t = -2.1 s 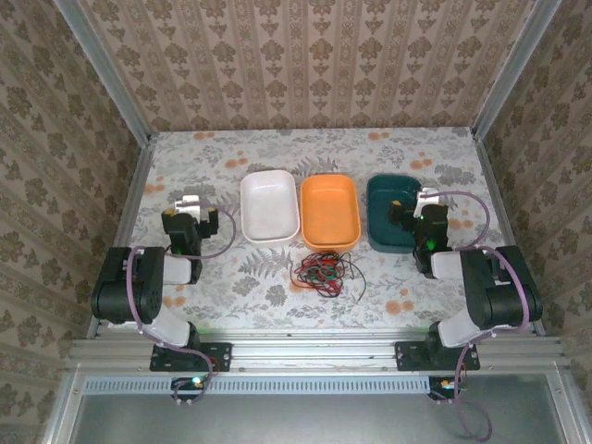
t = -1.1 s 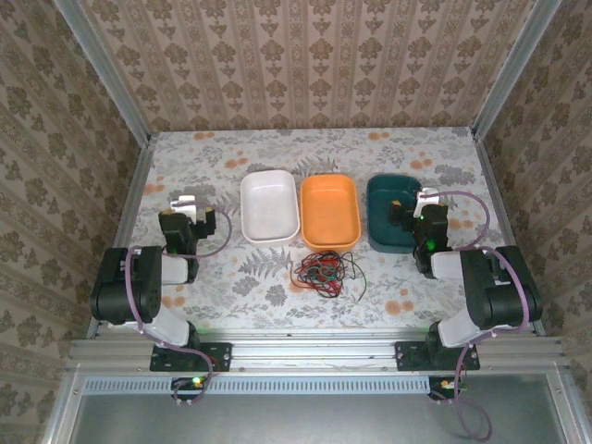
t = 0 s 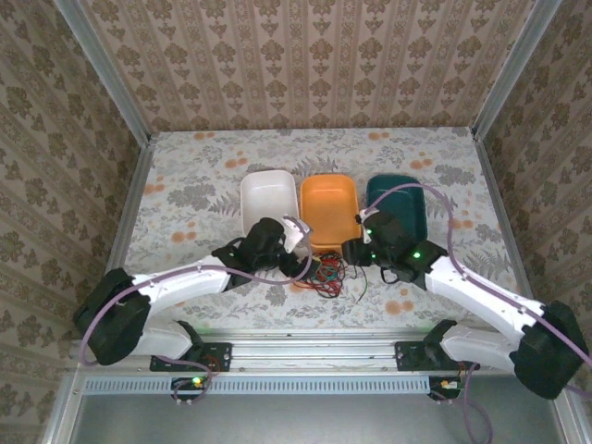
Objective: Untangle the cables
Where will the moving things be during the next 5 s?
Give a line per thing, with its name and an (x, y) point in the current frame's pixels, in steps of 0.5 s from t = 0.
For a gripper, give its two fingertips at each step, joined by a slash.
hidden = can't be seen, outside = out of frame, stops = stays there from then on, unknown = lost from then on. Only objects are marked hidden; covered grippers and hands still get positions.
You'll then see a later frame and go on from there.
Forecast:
short black cable: (350, 273) (350, 273) (349, 267) (356, 251) (380, 230) (403, 209) (401, 208) (395, 210) stops
long black cable: (328, 270) (328, 270) (329, 270) (332, 270) (335, 271) (338, 272) (339, 272) (339, 272) (339, 272) (340, 270) (342, 265)
robot's left gripper: (293, 237)/(316, 259) (305, 247)/(325, 268) (308, 253)/(323, 270) (311, 257)/(317, 264) stops
robot's right gripper: (347, 247)/(363, 244) (332, 250)/(346, 246) (339, 252)/(340, 252) (348, 216)/(349, 216) (380, 178)/(381, 178) (420, 155)/(421, 155) (404, 198)/(405, 198) (394, 211)/(407, 217) (391, 203)/(409, 209) (351, 246)/(368, 244) (361, 258)/(362, 258)

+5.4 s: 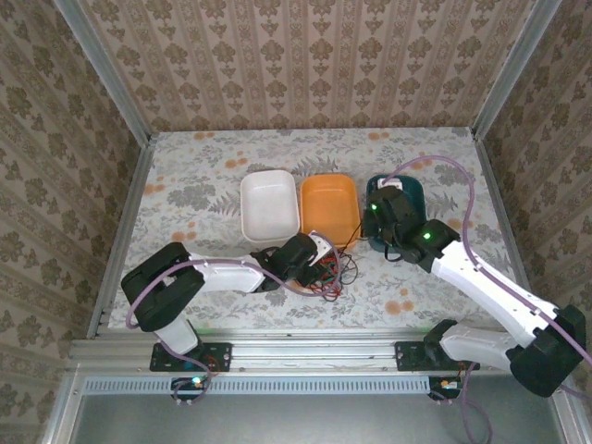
long black cable: (344, 261) (356, 244) (368, 227) (376, 215) (381, 208) (396, 200) (383, 241) (363, 279) (364, 282) stops
long black cable: (325, 275) (325, 271) (326, 267) (326, 264) (325, 261) (324, 261) (321, 268) (322, 270) stops
red cable: (323, 275) (326, 271) (329, 268) (330, 264) (328, 261) (329, 258) (334, 272) (332, 276) (330, 278) stops
green cable: (328, 271) (331, 267) (333, 264) (335, 260) (336, 257) (340, 260) (384, 276) (393, 280) stops
robot's left gripper: (309, 254)/(320, 267) (310, 254)/(321, 266) (312, 252)/(323, 264) (312, 251)/(324, 264) (302, 251)/(317, 264) (298, 247)/(317, 261) (299, 262)/(306, 267) (274, 248)/(295, 264) (280, 249)/(303, 273) (302, 249)/(322, 275) (301, 250)/(321, 274)
robot's right gripper: (372, 213)/(373, 213) (400, 179)/(401, 179) (447, 156)/(449, 156) (446, 129)/(448, 130) (454, 125)/(456, 125) (495, 114)/(497, 114) (384, 189)/(385, 189) (365, 256)/(366, 256) (351, 297)/(363, 295) (347, 300)/(360, 296) (351, 302)/(352, 302)

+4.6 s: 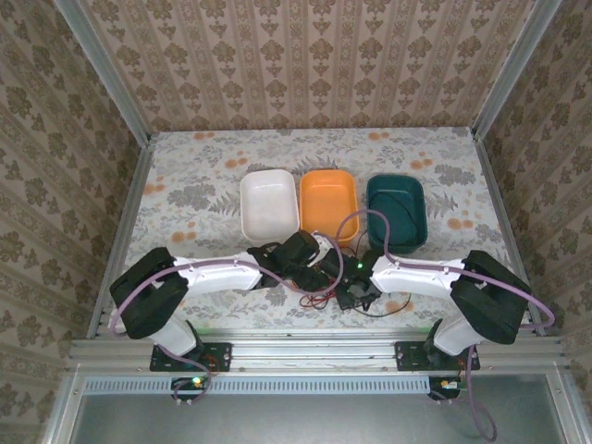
long black cable: (365, 286) (365, 286) (367, 271) (376, 264) (373, 280) (375, 283) (380, 286) (384, 289) stops
robot's right gripper: (346, 302)/(358, 298) (350, 302)/(352, 301) (361, 260)/(362, 260) (386, 205)/(388, 205) (358, 290)/(366, 289) (352, 298)/(366, 295) (357, 296)/(366, 293) (358, 294)/(368, 290) (358, 294)/(368, 290) (355, 286)/(365, 281) (357, 290)/(357, 290)

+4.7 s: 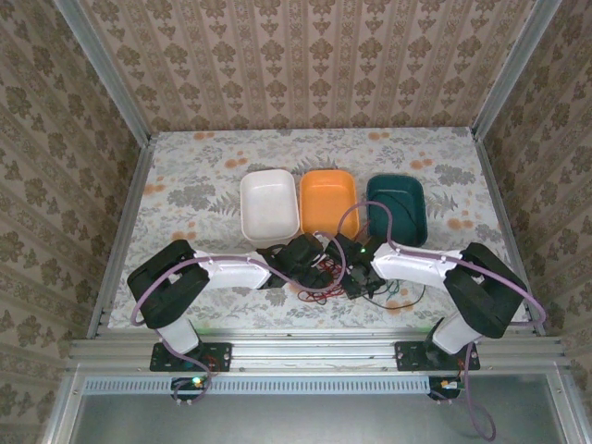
long black cable: (384, 289) (384, 290) (387, 277) (399, 239) (421, 190) (437, 139) (438, 134) (412, 158) (403, 196) (398, 213) (396, 223)
robot's right gripper: (354, 291)/(364, 287) (359, 288)/(359, 288) (368, 250)/(369, 250) (393, 210)/(394, 210) (433, 141)/(434, 141) (475, 67)/(476, 67) (460, 60)/(461, 61) (433, 100)/(434, 100) (439, 158)/(440, 159) (432, 201)/(433, 202) (437, 240)/(438, 240)

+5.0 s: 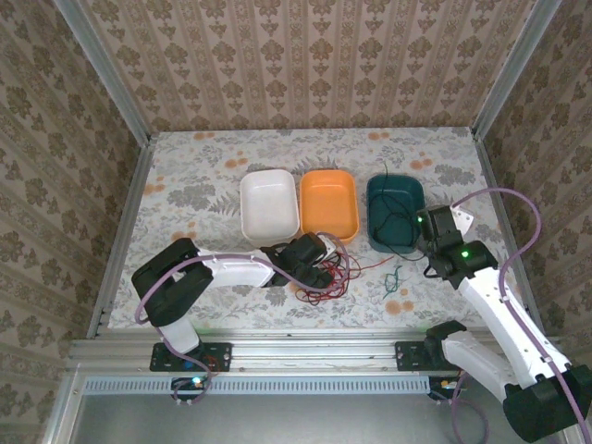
long black cable: (326, 274) (326, 274) (326, 274) (326, 274) (325, 274) (324, 273) (322, 273) (320, 274) (319, 275) (328, 260) (357, 231)
robot's left gripper: (303, 253)/(324, 276) (303, 253)/(325, 276) (304, 252)/(325, 276) (304, 252)/(325, 276) (302, 252)/(324, 276) (298, 245)/(320, 269) (279, 235)/(305, 255) (277, 247)/(302, 265) (279, 253)/(303, 271) (287, 255)/(309, 273) (292, 254)/(313, 271)
robot's right gripper: (437, 239)/(438, 240) (443, 248)/(444, 249) (429, 229)/(429, 229) (417, 208)/(418, 208) (396, 216)/(408, 222) (403, 199)/(420, 208) (347, 227)/(364, 226) (322, 258)/(337, 254) (325, 251)/(326, 251) (338, 205)/(339, 205) (394, 138)/(395, 138)

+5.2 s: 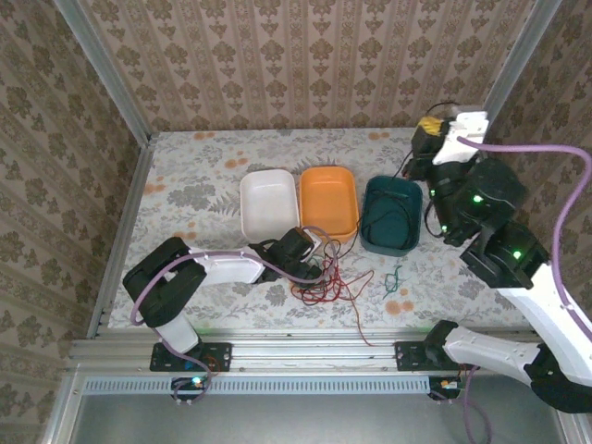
long black cable: (372, 216) (407, 197) (435, 200) (443, 215) (361, 244) (353, 265) stops
robot's right gripper: (424, 120)/(426, 120) (510, 78)/(512, 78) outside outside (368, 175)/(369, 174) (362, 240)/(363, 240) (358, 249)/(366, 251) (353, 252)/(364, 255) (357, 256)/(369, 260) (356, 260)/(368, 264) (359, 259)/(361, 259)

